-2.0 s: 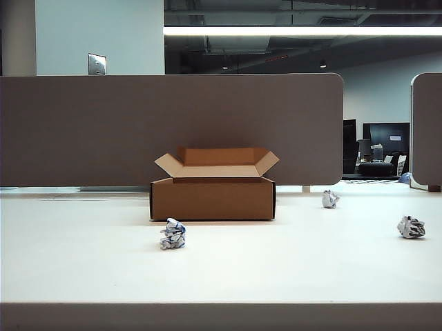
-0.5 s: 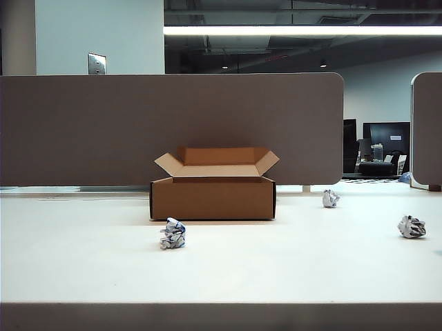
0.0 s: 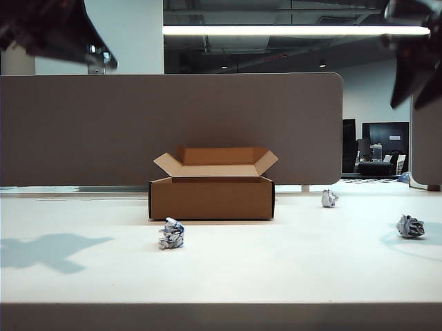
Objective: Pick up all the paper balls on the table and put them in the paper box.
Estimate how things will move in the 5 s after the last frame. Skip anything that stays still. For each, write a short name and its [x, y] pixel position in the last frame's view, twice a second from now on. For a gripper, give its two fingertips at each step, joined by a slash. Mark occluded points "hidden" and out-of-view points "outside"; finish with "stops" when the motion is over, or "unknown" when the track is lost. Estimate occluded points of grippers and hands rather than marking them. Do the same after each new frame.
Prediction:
blue-marked paper ball: [173, 234] [173, 234] [173, 234] [173, 234] [173, 234] [174, 234] [175, 233] [176, 233] [200, 183] [190, 124] [200, 128]
black-marked paper ball: [412, 227] [412, 227] [412, 227] [412, 227] [412, 227] [412, 227] [415, 227] [421, 227] [408, 224] [324, 140] [250, 131]
robot's left gripper: [109, 67]/[112, 66] [130, 154]/[146, 150] [157, 182]/[177, 179] [161, 212]/[188, 220] [164, 232]/[194, 235] [168, 238]/[196, 241] [175, 239]/[188, 240] [175, 239]/[188, 240] [202, 189]/[211, 189] [187, 116]/[194, 115] [198, 129]/[207, 127]
robot's right gripper: [394, 106]/[417, 107] [391, 174]/[429, 174] [393, 194]/[433, 195] [395, 196]/[435, 197] [395, 196]/[435, 196] [390, 207]/[431, 210] [393, 231]/[435, 233] [408, 233]/[424, 234] [406, 231]/[414, 232] [314, 132]/[319, 134] [242, 132]/[247, 135]

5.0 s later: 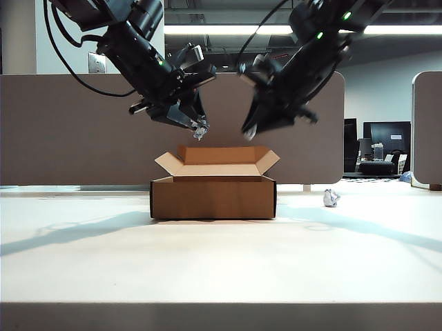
white paper ball: [331, 199] [331, 199] [331, 199] [331, 199] [331, 199] [331, 199] [333, 199] [312, 172] [242, 130] [216, 174] hidden
robot's left gripper: [198, 129]/[207, 126] [193, 134]/[206, 131] [173, 150]/[187, 147] [175, 140]/[188, 137] [174, 140]/[188, 137] [173, 141]/[187, 138] [173, 141]/[187, 138] [173, 141]/[187, 138] [173, 139]/[187, 136] [173, 140]/[187, 136] [152, 72]/[154, 72]
robot's right gripper: [242, 131]/[247, 134] [251, 148]/[265, 152] [323, 171]/[340, 170] [322, 184]/[341, 185] [316, 191]/[337, 193] [321, 196]/[343, 197] [326, 201]/[338, 201] [323, 194]/[327, 195] [234, 125]/[238, 128] [209, 144]/[221, 148] [237, 115]/[249, 120]

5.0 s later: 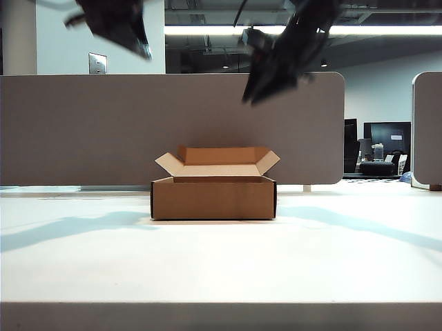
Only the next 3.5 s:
robot's left gripper: [151, 66]/[152, 66] outside outside outside outside outside outside outside
robot's right gripper: [239, 108]/[250, 113] outside outside outside outside outside outside outside

